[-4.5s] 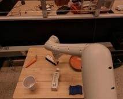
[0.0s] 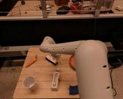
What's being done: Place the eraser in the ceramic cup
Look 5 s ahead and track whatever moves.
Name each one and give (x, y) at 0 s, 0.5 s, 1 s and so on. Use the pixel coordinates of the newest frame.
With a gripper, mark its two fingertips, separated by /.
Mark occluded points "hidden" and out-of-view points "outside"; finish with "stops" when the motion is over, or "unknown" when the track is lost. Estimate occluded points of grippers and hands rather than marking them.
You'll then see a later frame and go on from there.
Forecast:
robot's right gripper: (65, 54)/(64, 65) (64, 53)/(63, 65) (60, 53)/(58, 64) (60, 54)/(56, 64) (59, 54)/(55, 64) (58, 55)/(53, 65) (58, 57)/(54, 66) (58, 57)/(53, 66) (58, 57)/(52, 65) (58, 57)/(52, 65) (57, 60)/(53, 64)

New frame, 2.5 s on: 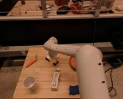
white and black eraser: (52, 60) (52, 60) (52, 60) (52, 60) (52, 60) (52, 60) (52, 60) (52, 60) (51, 60) (50, 60) (49, 61)
robot's right gripper: (58, 55)/(53, 65) (58, 57)/(54, 66) (58, 57)/(53, 66) (58, 57)/(52, 65) (58, 57)/(52, 65) (57, 60)/(53, 64) (57, 60)/(54, 64) (57, 61)/(56, 61) (57, 60)/(57, 60) (58, 59)/(58, 60) (59, 58)/(58, 59)

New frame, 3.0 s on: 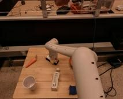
white and black eraser: (52, 60) (52, 60) (51, 60) (50, 60) (49, 61) (49, 61) (48, 61) (47, 61) (46, 61) (45, 61) (45, 61)
robot's right gripper: (57, 60)/(54, 64) (57, 61)/(56, 61) (57, 60)/(57, 60) (58, 59)/(58, 60) (59, 58)/(58, 59) (57, 58)/(57, 59) (55, 59)/(55, 60) (52, 60)/(52, 61) (51, 62)/(50, 63) (50, 63)/(49, 64) (49, 64)/(49, 65)

